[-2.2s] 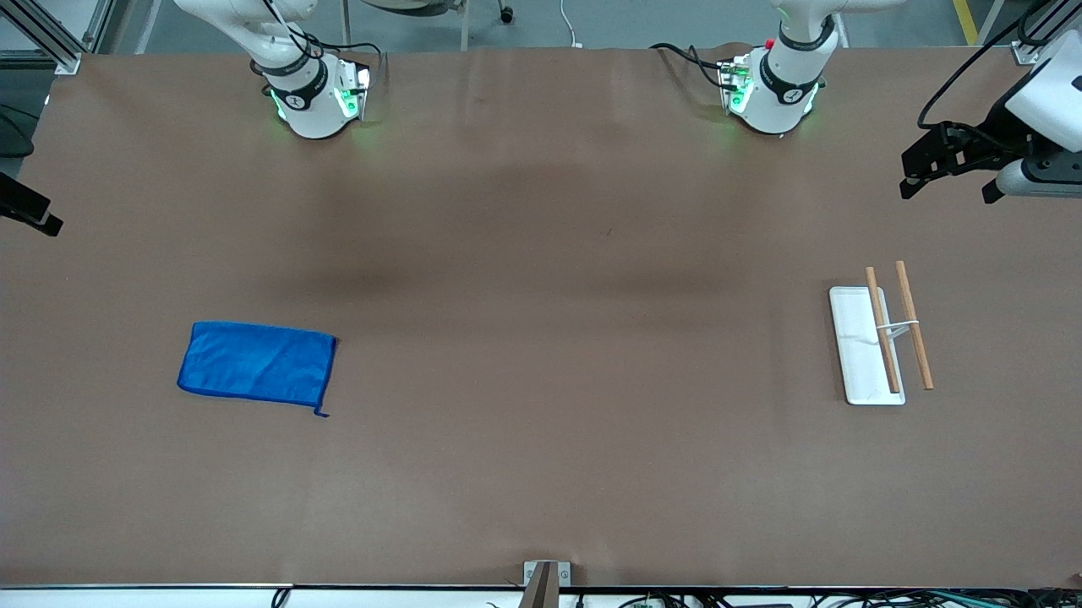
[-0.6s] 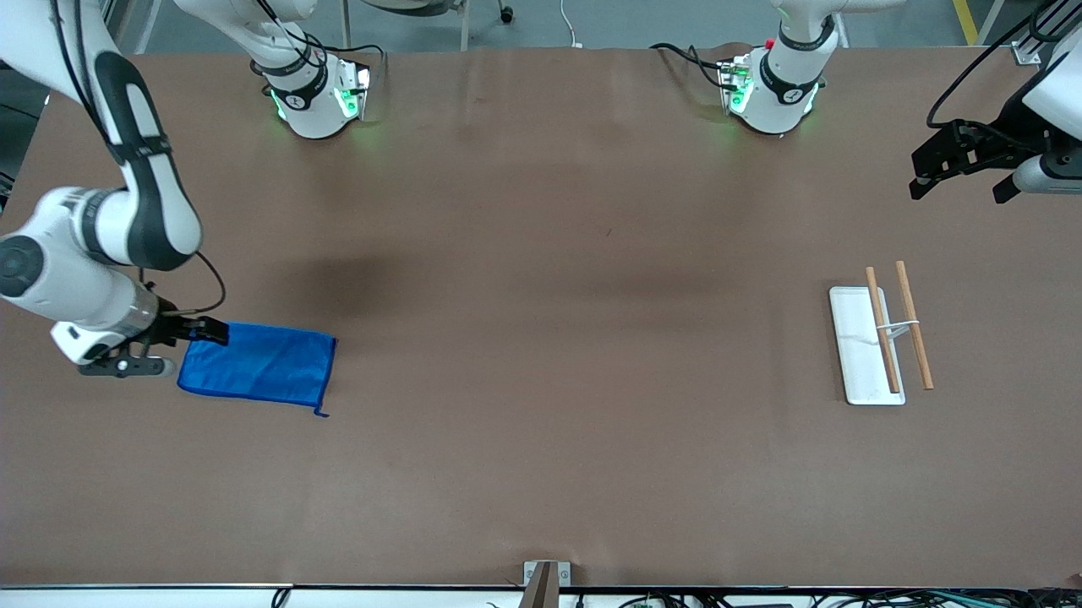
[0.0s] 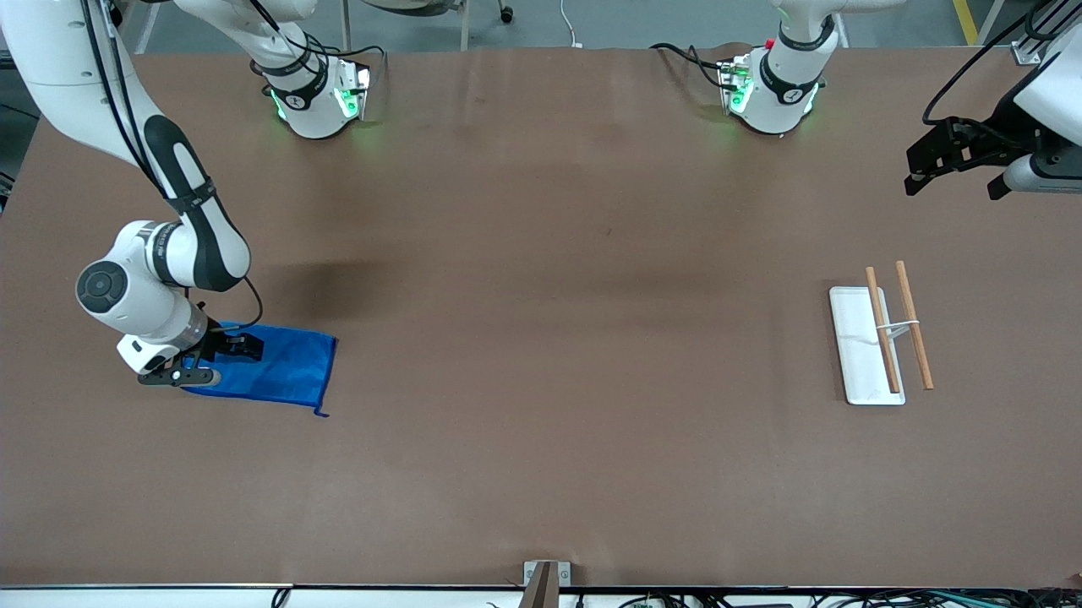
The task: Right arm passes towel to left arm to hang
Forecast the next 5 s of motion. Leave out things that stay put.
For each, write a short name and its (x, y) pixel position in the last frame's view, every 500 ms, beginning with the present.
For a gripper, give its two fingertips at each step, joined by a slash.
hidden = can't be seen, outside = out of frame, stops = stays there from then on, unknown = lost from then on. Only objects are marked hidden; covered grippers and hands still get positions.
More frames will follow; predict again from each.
blue towel: (257, 363) (259, 365) (259, 364) (262, 359) (239, 350) (331, 333) (443, 315) (539, 292) (578, 273) (587, 270) (591, 273)
robot's left gripper: (909, 190)/(985, 194) (908, 186)/(983, 190) (904, 194)/(979, 198) (903, 196)/(977, 200) (855, 220)/(917, 230) (731, 292)/(758, 301) (648, 324)/(646, 331) (600, 325)/(586, 320) (586, 300)/(570, 293) (608, 302)/(589, 293) (608, 299)/(596, 293)
robot's right gripper: (211, 357)/(255, 356) (218, 354)/(259, 353) (229, 356)/(257, 355) (230, 346)/(233, 346) (214, 339)/(217, 339) (311, 328)/(313, 328) (421, 306)/(423, 305) (532, 278)/(534, 277) (574, 259)/(575, 258) stops

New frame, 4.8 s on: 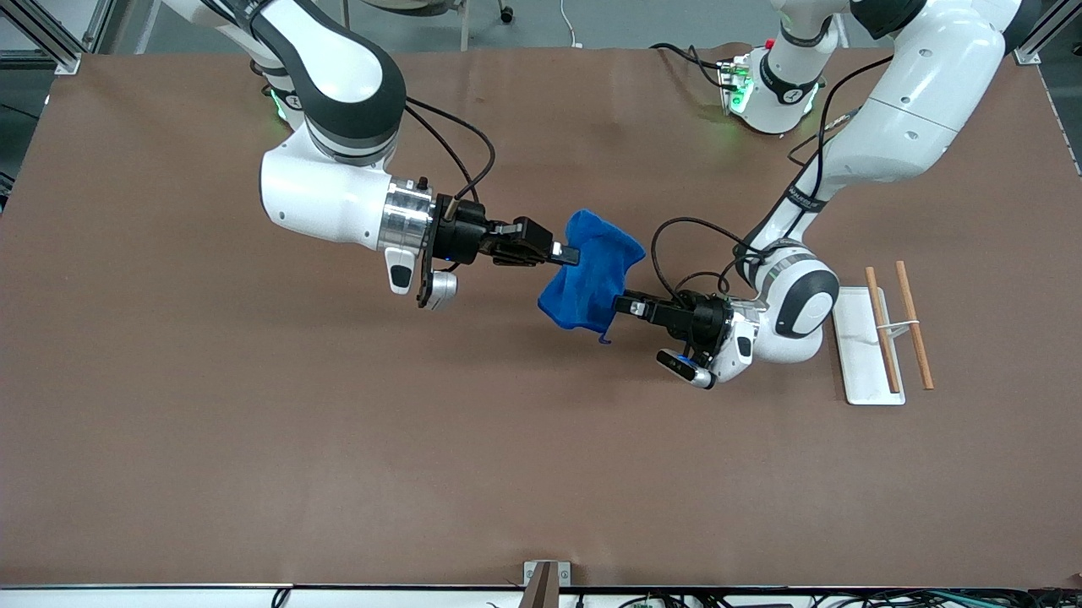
blue towel: (590, 272) (593, 275) (591, 312) (630, 336) (725, 334) (848, 330) (876, 316) (909, 326) (930, 329) (930, 332) (891, 331)
robot's left gripper: (614, 302)/(596, 293) (607, 300)/(602, 298) (618, 319)/(617, 319) (639, 326)/(639, 326) (755, 342)/(756, 341) (863, 314)/(864, 313) (913, 305)/(914, 304) (967, 308)/(968, 307) (1006, 319)/(1007, 318) (1010, 329)/(1014, 328) (1008, 339)/(1048, 331)
robot's right gripper: (577, 258)/(579, 257) (577, 258)/(579, 257) (573, 261)/(580, 257) (493, 305)/(519, 295) (335, 340)/(378, 337) (139, 310)/(191, 319) (28, 225)/(87, 235) (2, 209)/(66, 221) stops

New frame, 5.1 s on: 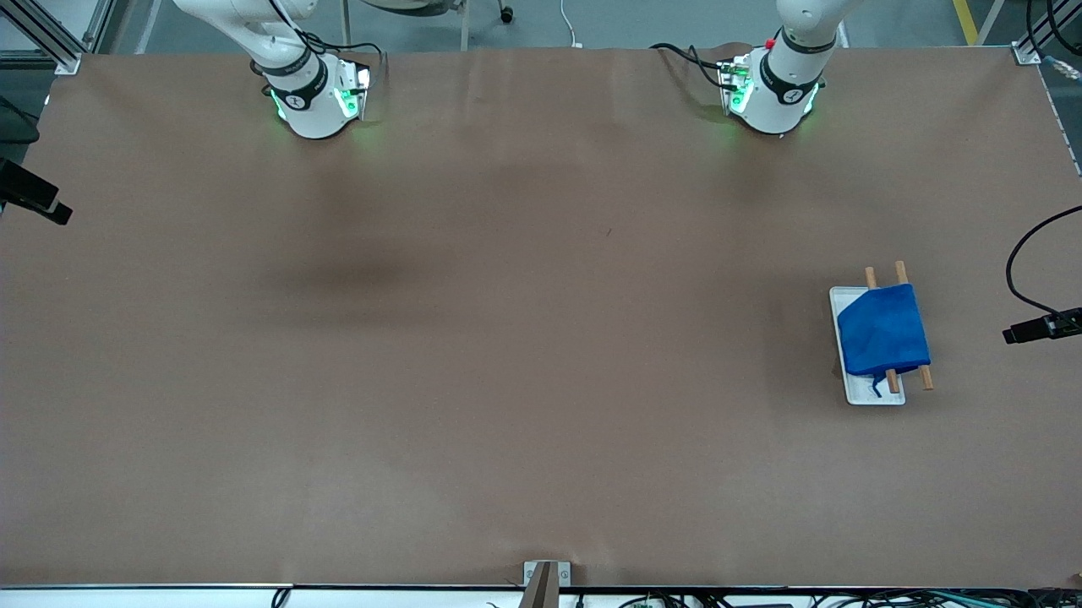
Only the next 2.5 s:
robot's left gripper: (1008, 338)/(1054, 329) (989, 332)/(1051, 321) (987, 284)/(1064, 277) (935, 225)/(1016, 222) (895, 204)/(970, 202) unknown

